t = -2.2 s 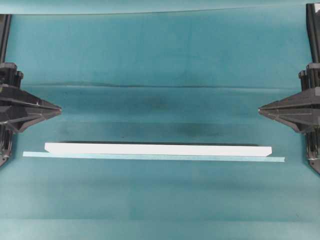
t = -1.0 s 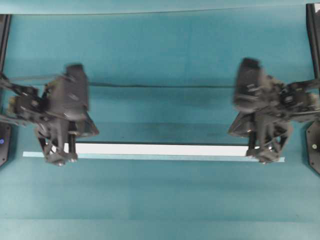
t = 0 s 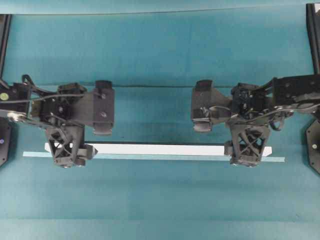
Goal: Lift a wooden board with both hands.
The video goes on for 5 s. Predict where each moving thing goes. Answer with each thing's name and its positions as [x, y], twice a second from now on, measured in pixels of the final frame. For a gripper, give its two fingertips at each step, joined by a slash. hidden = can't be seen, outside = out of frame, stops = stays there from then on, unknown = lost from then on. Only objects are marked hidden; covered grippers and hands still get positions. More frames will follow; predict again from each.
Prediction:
long white wooden board: [158, 149] [158, 149] [158, 149] [158, 149] [158, 149] [158, 150] [158, 150] [158, 149] [158, 143] [159, 135] [159, 127]
left gripper: [99, 121]/[98, 151] [104, 127]/[103, 155] [108, 136]/[106, 161] [105, 136]/[103, 160] [105, 136]/[103, 160] [104, 140]/[103, 157] [103, 145]/[102, 152] [103, 144]/[102, 152] [98, 139]/[97, 147] [96, 130]/[95, 139] [93, 121]/[92, 132]
right gripper: [223, 121]/[224, 151] [216, 127]/[217, 154] [212, 134]/[212, 160] [210, 136]/[210, 160] [210, 136]/[210, 161] [211, 142]/[210, 158] [211, 147]/[211, 155] [211, 146]/[211, 155] [212, 139]/[212, 148] [216, 130]/[216, 140] [220, 122]/[220, 132]

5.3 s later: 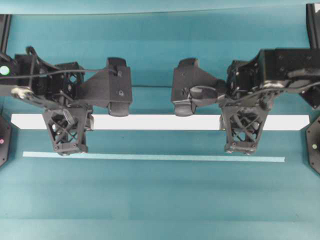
long white wooden board: [160, 122] [160, 109] [160, 97] [160, 93] [160, 92] [160, 94] [158, 110] [158, 123] [157, 133] [156, 140] [156, 145]
left gripper: [91, 116]/[90, 127] [82, 103]/[81, 115] [73, 89]/[72, 103] [72, 86]/[71, 99] [73, 84]/[72, 98] [76, 87]/[75, 100] [90, 105]/[89, 117] [98, 119]/[98, 129] [102, 128]/[102, 138] [103, 136]/[103, 145] [104, 142]/[104, 150]
right gripper: [222, 117]/[222, 128] [227, 104]/[227, 116] [232, 91]/[232, 105] [234, 87]/[234, 101] [234, 86]/[234, 100] [232, 88]/[232, 101] [220, 104]/[220, 115] [213, 117]/[214, 127] [209, 128]/[209, 137] [204, 136]/[204, 145] [203, 141]/[204, 149]

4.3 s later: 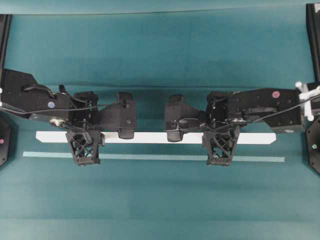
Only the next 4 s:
long white wooden board: [156, 137] [156, 144] [157, 147] [158, 148] stops
left gripper: [102, 133]/[102, 142] [103, 140]/[103, 149] [104, 143]/[104, 152] [105, 144]/[105, 152] [105, 145]/[105, 153] [106, 139]/[105, 156] [107, 133]/[105, 159] [106, 121]/[102, 149] [90, 105]/[87, 138]
right gripper: [205, 134]/[205, 143] [203, 139]/[204, 148] [204, 142]/[204, 150] [204, 144]/[205, 153] [205, 146]/[205, 154] [205, 141]/[204, 158] [205, 137]/[203, 161] [207, 115]/[205, 145] [225, 102]/[224, 134]

